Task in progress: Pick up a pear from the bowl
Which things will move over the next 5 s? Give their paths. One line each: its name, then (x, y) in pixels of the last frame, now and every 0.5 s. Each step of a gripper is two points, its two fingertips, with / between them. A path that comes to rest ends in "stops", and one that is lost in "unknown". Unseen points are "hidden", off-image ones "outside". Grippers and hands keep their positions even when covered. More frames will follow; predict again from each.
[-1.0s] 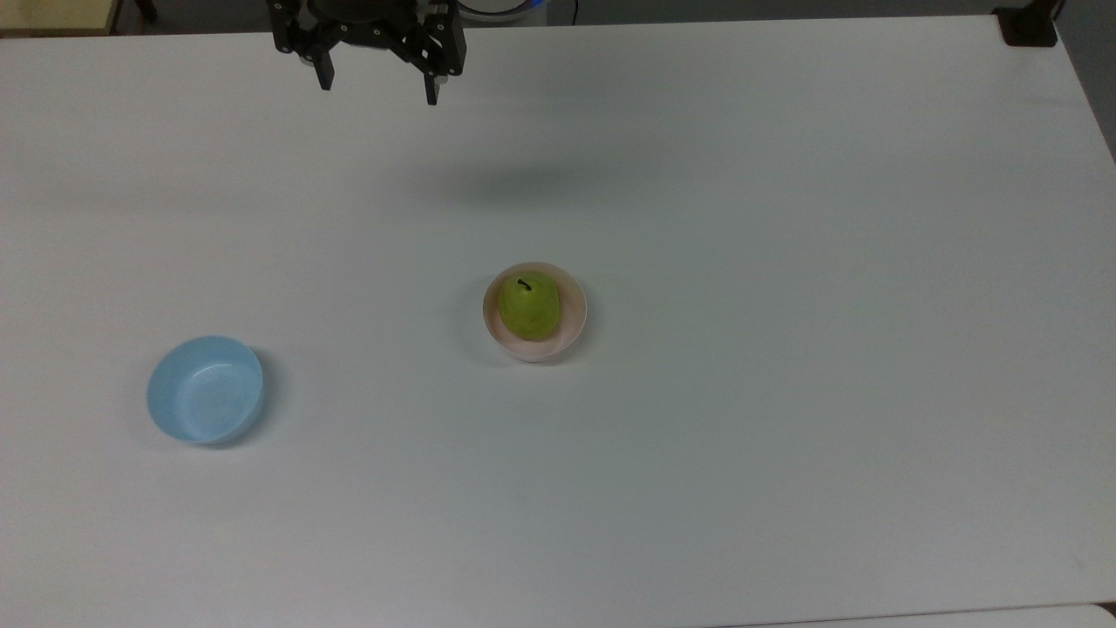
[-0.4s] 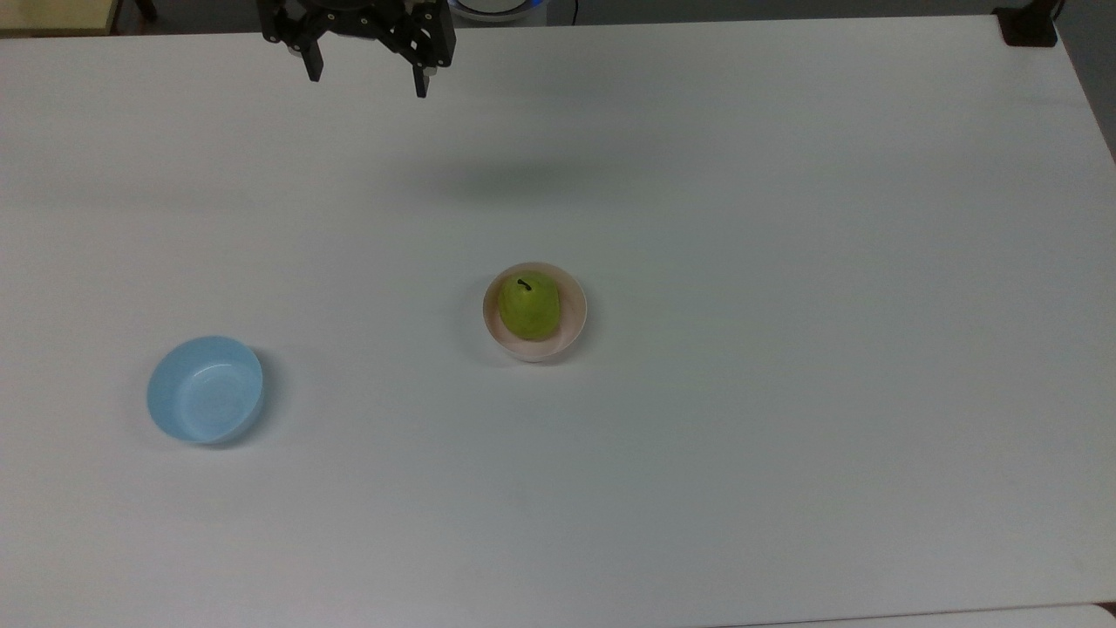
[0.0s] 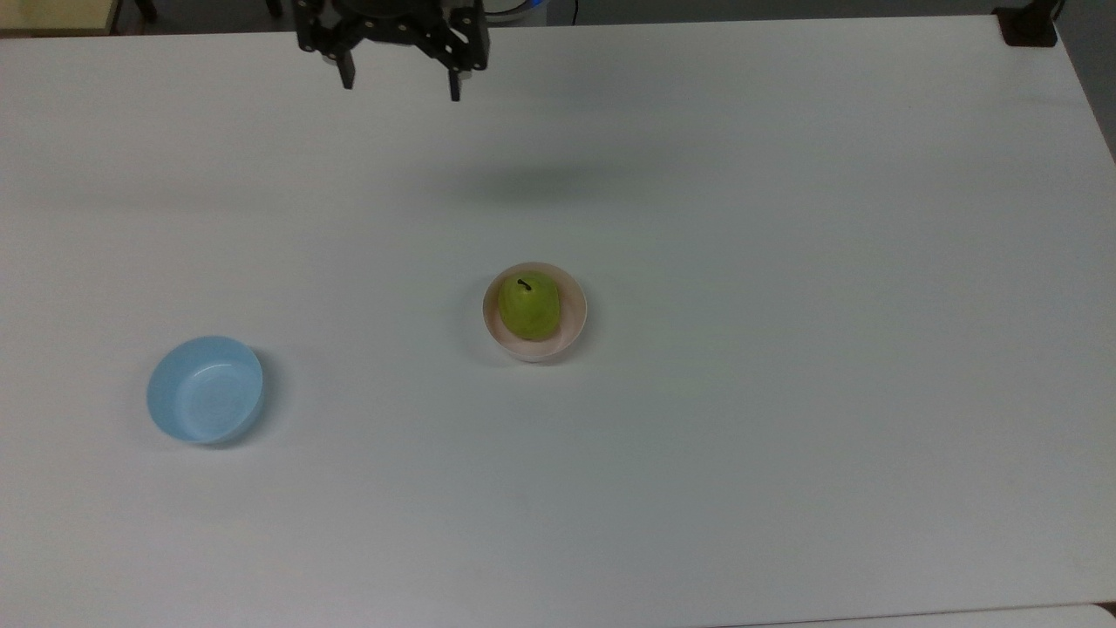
green pear: (530, 305) (530, 305) (530, 305) (530, 305) (530, 305) (530, 305) (530, 305) (528, 309) (523, 291) (461, 267) (382, 284)
gripper: (355, 83)/(450, 93) (431, 149)/(521, 151) (451, 223)/(534, 223) (474, 271)/(549, 268) (478, 291)/(551, 288) (493, 302)/(559, 298) (496, 305)/(557, 302) (503, 307)/(552, 304) (501, 288)/(553, 286) (433, 260)/(489, 262) (353, 278)/(408, 281)

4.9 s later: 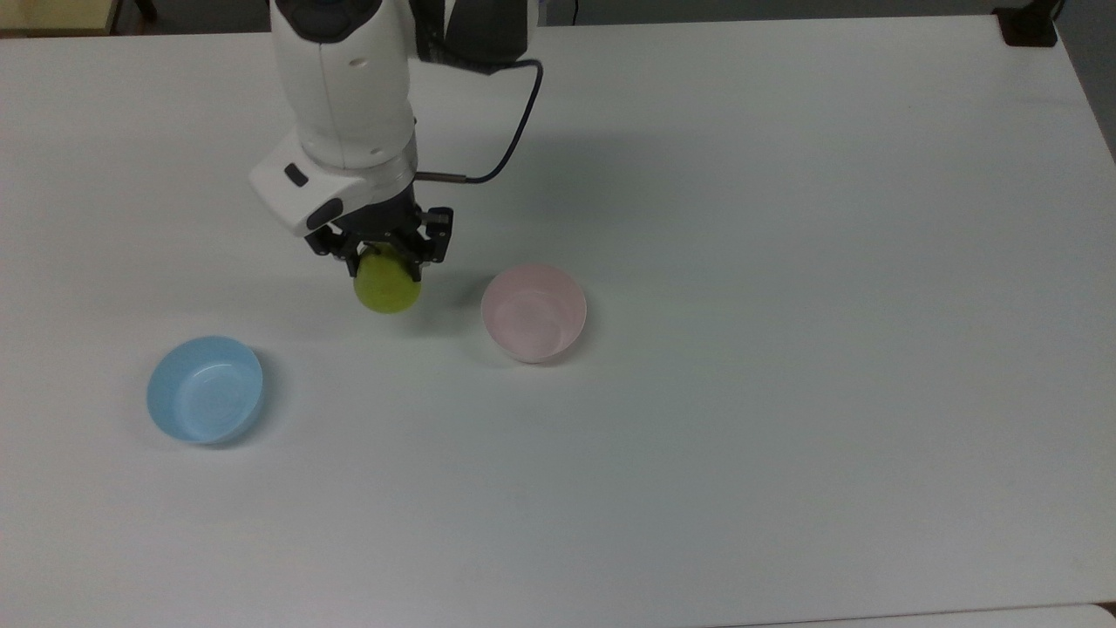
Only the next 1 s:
green pear: (387, 279) (354, 312) (355, 321)
gripper: (359, 271)/(414, 274) (328, 309)/(380, 313) (326, 318)/(383, 322)

